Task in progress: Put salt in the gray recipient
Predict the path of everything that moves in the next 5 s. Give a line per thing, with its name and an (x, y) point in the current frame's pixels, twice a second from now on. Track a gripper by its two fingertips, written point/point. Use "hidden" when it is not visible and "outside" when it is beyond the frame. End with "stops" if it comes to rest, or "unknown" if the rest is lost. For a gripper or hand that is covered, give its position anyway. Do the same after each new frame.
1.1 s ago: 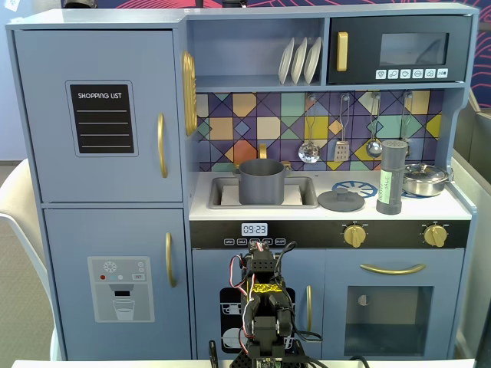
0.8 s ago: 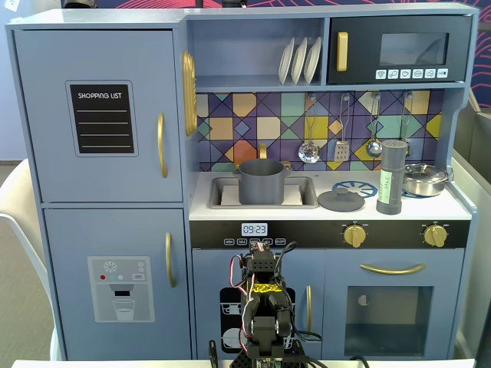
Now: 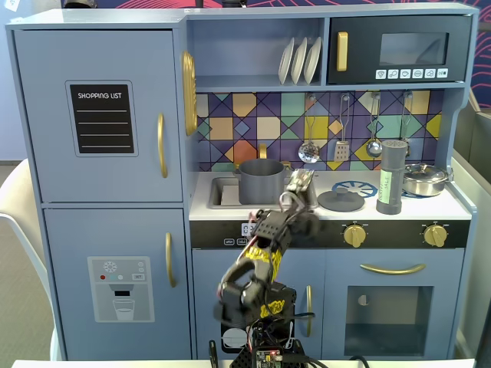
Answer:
gray salt shaker with green label: (391, 177) (391, 177) (391, 177) (358, 162) (325, 148) (294, 136) (273, 137) (255, 137) (251, 131) (256, 138) (269, 115)
black robot gripper: (307, 209)/(316, 213) (359, 181)/(387, 182) (381, 175)/(411, 174) (350, 156)/(371, 164) (319, 138)/(331, 154) (291, 123)/(294, 146) (276, 127)/(267, 145) (264, 128)/(245, 142) (261, 123)/(241, 137) (265, 129)/(246, 143) (273, 105)/(267, 124)

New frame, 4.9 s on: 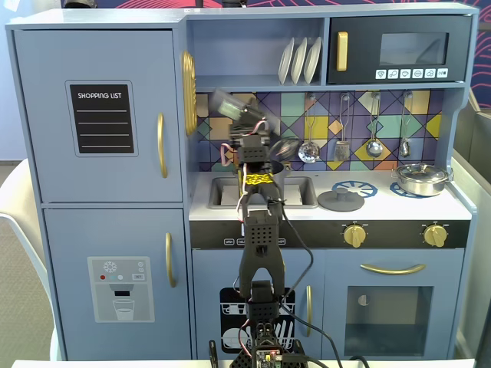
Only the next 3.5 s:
gray salt shaker with green label: (246, 114) (359, 117) (385, 164) (387, 168) (388, 173) stops
black robot gripper: (254, 103)/(240, 124) (349, 113)/(373, 121) (374, 156)/(403, 156) (375, 164)/(403, 164) (375, 171)/(404, 173) (358, 182)/(384, 186) (283, 212)/(295, 220) (253, 245)/(259, 245)

